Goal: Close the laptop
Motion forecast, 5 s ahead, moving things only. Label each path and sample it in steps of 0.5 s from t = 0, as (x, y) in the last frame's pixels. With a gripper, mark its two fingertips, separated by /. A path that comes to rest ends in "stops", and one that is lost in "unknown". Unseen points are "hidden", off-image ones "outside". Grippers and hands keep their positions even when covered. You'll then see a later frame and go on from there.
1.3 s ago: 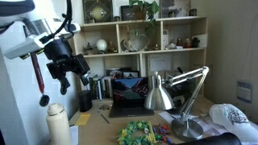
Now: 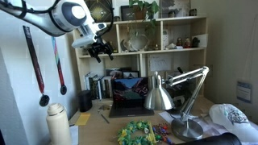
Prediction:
gripper: (112, 59)/(101, 62) (117, 58)/(107, 60) (118, 64)/(109, 65) (120, 70)/(111, 70) (122, 74)/(113, 74) (123, 74)/(114, 74) (124, 76)/(115, 76) (124, 78)/(116, 78) (124, 81)/(116, 81) (124, 83)/(115, 83) (123, 86)/(114, 86)

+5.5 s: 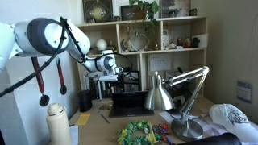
gripper: (122, 92)/(112, 93) (121, 96)/(111, 97) (122, 105)/(112, 106) (122, 103)/(113, 103) (123, 94)/(114, 94) (121, 100)/(112, 100) (120, 105)/(112, 105) (120, 107)/(112, 107) (121, 108)/(112, 109) (121, 111)/(113, 111) (121, 111)/(113, 112)

